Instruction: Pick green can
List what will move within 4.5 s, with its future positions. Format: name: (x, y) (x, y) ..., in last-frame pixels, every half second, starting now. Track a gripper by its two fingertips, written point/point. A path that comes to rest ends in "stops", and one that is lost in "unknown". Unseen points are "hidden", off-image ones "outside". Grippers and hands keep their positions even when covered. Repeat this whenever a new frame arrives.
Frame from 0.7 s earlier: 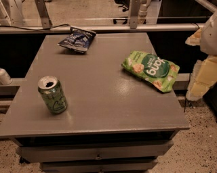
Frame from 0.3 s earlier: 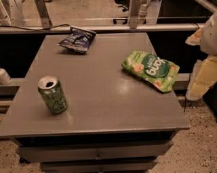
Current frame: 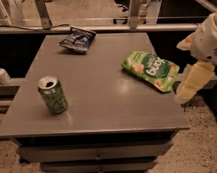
green soda can: (53, 95) (53, 95) (53, 95) (53, 95) (53, 95) (53, 95) (53, 95) (53, 95) (50, 92) (47, 90)
robot gripper: (178, 101)/(177, 47) (141, 102)/(147, 50) (123, 102)/(132, 52) (113, 102)/(124, 53) (104, 103)/(117, 53) (87, 107)/(102, 59) (67, 109)/(83, 63) (50, 110)/(66, 65) (40, 105)/(56, 71) (35, 99)/(49, 75)

